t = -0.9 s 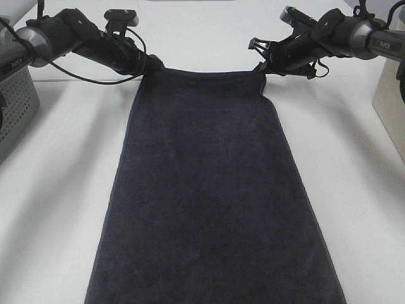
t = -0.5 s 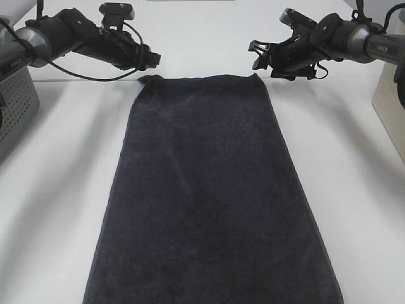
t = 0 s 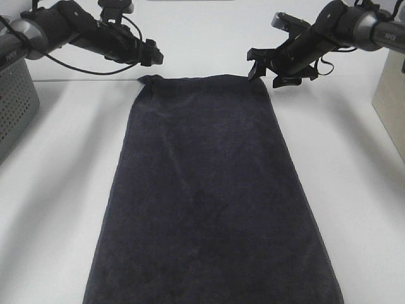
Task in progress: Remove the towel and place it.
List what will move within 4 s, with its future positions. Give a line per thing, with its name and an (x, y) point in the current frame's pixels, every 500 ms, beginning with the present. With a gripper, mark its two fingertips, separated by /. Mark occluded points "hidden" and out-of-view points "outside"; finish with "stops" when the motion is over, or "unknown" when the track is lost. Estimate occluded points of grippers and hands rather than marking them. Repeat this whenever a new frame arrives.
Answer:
left gripper: (161, 61)/(148, 65) (130, 61)/(95, 60) outside outside outside outside outside outside outside
right gripper: (249, 80)/(274, 87) (268, 60)/(297, 65) outside outside outside outside outside outside outside

